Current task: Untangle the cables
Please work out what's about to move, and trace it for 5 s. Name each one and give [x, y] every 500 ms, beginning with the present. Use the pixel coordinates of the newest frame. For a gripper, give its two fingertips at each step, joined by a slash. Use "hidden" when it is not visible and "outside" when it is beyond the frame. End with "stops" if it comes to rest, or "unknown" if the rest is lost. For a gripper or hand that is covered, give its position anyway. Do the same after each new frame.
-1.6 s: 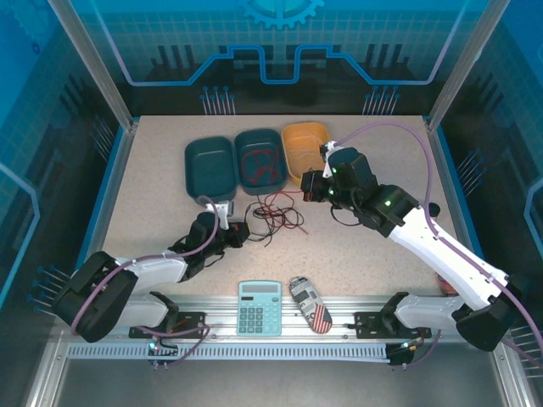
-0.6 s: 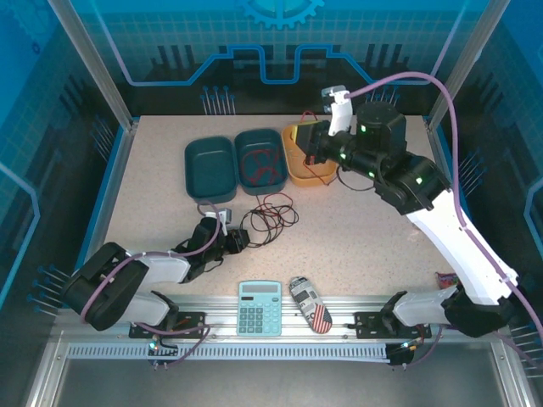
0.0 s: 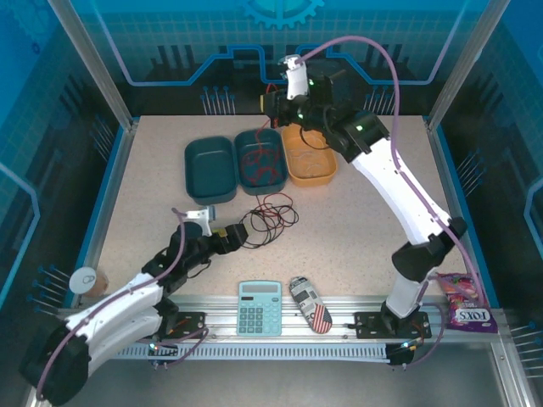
red cable: [266, 129] [262, 139] [259, 150] [260, 161] stops
robot's left gripper: [224, 231]/[246, 227] [207, 239]/[231, 234] [206, 239]/[230, 234] [206, 239]/[230, 234] [206, 239]/[230, 234] [206, 239]/[231, 234] [206, 240]/[231, 235] [206, 240]/[231, 235] [206, 240]/[231, 235] [212, 241]/[236, 236] [218, 237]/[243, 232]
robot's right gripper: [263, 100]/[263, 100] [249, 98]/[249, 98] [243, 121]/[243, 121] [249, 146]/[249, 146] [255, 164]/[255, 164] [256, 167]/[256, 167] [255, 170]/[256, 170] [253, 166]/[260, 166] [256, 162]/[268, 160] [282, 183]/[295, 182] [292, 193]/[302, 195]

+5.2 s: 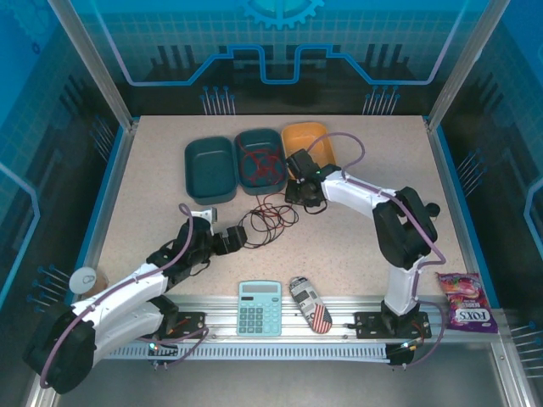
red cable: [274, 211] [274, 211] [274, 211] [271, 202] [268, 194] [265, 182] [261, 165] [257, 148] [259, 156] [262, 162] [262, 166]
robot's right gripper: [292, 198]/[301, 200] [290, 202]/[298, 203] [289, 203]/[293, 203] [288, 203]/[288, 203] [283, 187]/[283, 187] [278, 160]/[278, 160] [265, 134]/[265, 134] [265, 125]/[265, 125] [266, 132]/[266, 132] [262, 141]/[267, 141] [264, 148]/[274, 147]

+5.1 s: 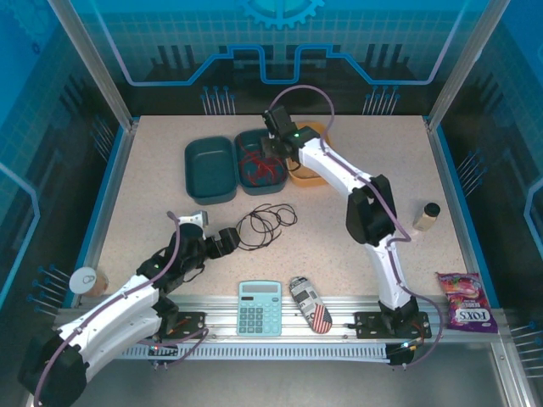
black cable: [263, 224] [263, 224] [262, 224] [261, 224] [259, 223] [256, 223] [251, 223] [247, 220] [250, 209] [255, 192] [260, 180]
robot's left gripper: [211, 240]/[235, 233] [215, 235]/[241, 230] [225, 229]/[241, 228] [230, 233]/[236, 233] [231, 232]/[231, 232] [227, 227]/[227, 227] [220, 225]/[220, 225] [215, 201]/[215, 201] [228, 187]/[228, 187] [236, 162]/[236, 162] [244, 151]/[244, 151]
robot's right gripper: [265, 148]/[278, 146] [285, 171]/[316, 169] [306, 200]/[338, 202] [313, 199]/[344, 204] [312, 200]/[343, 205] [288, 209]/[318, 208] [274, 215]/[301, 212] [273, 215]/[300, 212] [278, 212]/[301, 209] [274, 215]/[296, 212] [273, 213]/[295, 210]

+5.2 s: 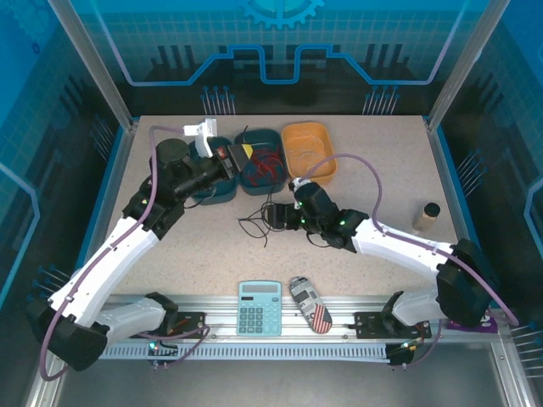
black cable: [262, 177] [260, 175] [245, 169] [224, 156] [200, 124] [192, 118] [194, 127] [194, 132] [198, 137] [204, 147] [207, 163]
black cable: [273, 222] [278, 225] [284, 227] [290, 230] [292, 232] stops
robot's left gripper: [250, 149]/[250, 149] [248, 148]/[248, 148] [218, 142]/[218, 142] [183, 130]/[183, 130] [166, 100]/[166, 100] [154, 89]/[154, 89] [160, 85]/[160, 85] [163, 74]/[163, 74] [177, 89]/[177, 89] [184, 98]/[184, 98] [187, 131]/[187, 131]
robot's right gripper: [272, 213]/[292, 210] [275, 221]/[290, 219] [288, 223]/[300, 223] [293, 228]/[312, 229] [291, 223]/[316, 223] [299, 232]/[322, 232] [301, 223]/[331, 223] [313, 216]/[344, 217] stops

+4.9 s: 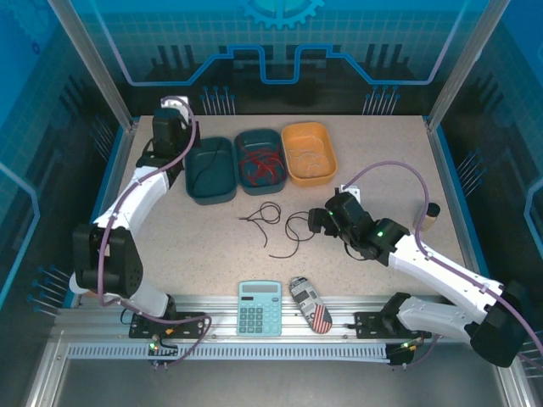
black cable: [206, 161] [210, 169] [212, 172] stops
robot's left gripper: [186, 122]/[186, 122] [191, 139]/[191, 139] [196, 158]/[196, 158] [206, 155]/[206, 155] [211, 158]/[214, 160] [210, 152]/[224, 162] [186, 129]/[218, 134] [201, 206]/[230, 198] [224, 222]/[242, 211] [236, 223]/[246, 215] [243, 216]/[243, 216]
robot's right gripper: [317, 215]/[348, 217] [317, 215]/[348, 217] [317, 215]/[348, 217] [316, 217]/[347, 219] [317, 216]/[349, 219] [319, 217]/[350, 219] [321, 218]/[353, 221] [313, 223]/[345, 224] [303, 225]/[334, 224] [299, 226]/[330, 224] [296, 227]/[327, 225]

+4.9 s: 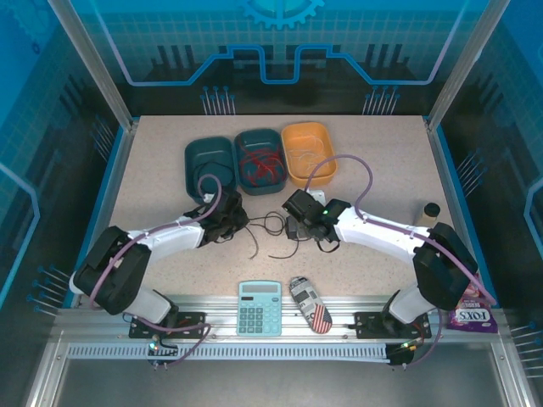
black cable: [265, 229] [263, 223] [262, 217] [264, 214] [266, 210] [268, 207] [257, 201] [246, 195] [216, 190] [198, 148] [190, 141]
robot's left gripper: [242, 219]/[243, 218] [248, 209]/[248, 209] [250, 201]/[250, 201] [254, 202]/[254, 202] [256, 195]/[256, 195] [251, 183]/[251, 183] [244, 174]/[244, 174] [207, 158]/[207, 158] [174, 139]/[174, 139] [170, 122]/[170, 122] [178, 100]/[178, 100]
robot's right gripper: [297, 227]/[328, 225] [286, 227]/[316, 224] [277, 222]/[300, 220] [276, 217]/[296, 216] [277, 210]/[299, 210] [267, 214]/[288, 213] [271, 225]/[281, 225] [278, 223]/[290, 224] [278, 221]/[299, 221] [287, 214]/[316, 214] [308, 211]/[339, 211]

